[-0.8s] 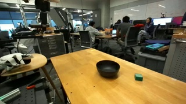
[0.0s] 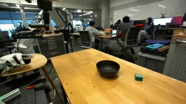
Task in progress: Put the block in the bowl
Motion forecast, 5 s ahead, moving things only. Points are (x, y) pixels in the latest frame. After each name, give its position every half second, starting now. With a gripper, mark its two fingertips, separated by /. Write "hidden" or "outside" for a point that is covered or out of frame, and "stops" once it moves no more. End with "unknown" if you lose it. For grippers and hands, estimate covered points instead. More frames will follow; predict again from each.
gripper: (48, 30)/(47, 28) (62, 28)/(61, 26) (80, 26)/(78, 24) (99, 31)/(96, 29) (112, 39)/(109, 36) (121, 48)/(118, 44) (125, 57)/(121, 53) (130, 64)/(126, 59) (135, 69)/(131, 63) (139, 74)/(134, 67) (139, 77)/(134, 70)

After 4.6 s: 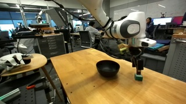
green block: (139, 77) (140, 77) (141, 77) (142, 76) (143, 70) (140, 62) (127, 59) (115, 57) (107, 60) (105, 65) (104, 69)
gripper: (139, 75)/(134, 68) (139, 77)/(134, 70) (139, 81)/(136, 77) (140, 79)/(137, 75) (142, 74)/(140, 70) (140, 64)/(137, 61) (126, 60)/(124, 58) (114, 59)/(112, 57) (104, 62)/(104, 60) (102, 66)/(101, 64) (103, 67)/(102, 63)

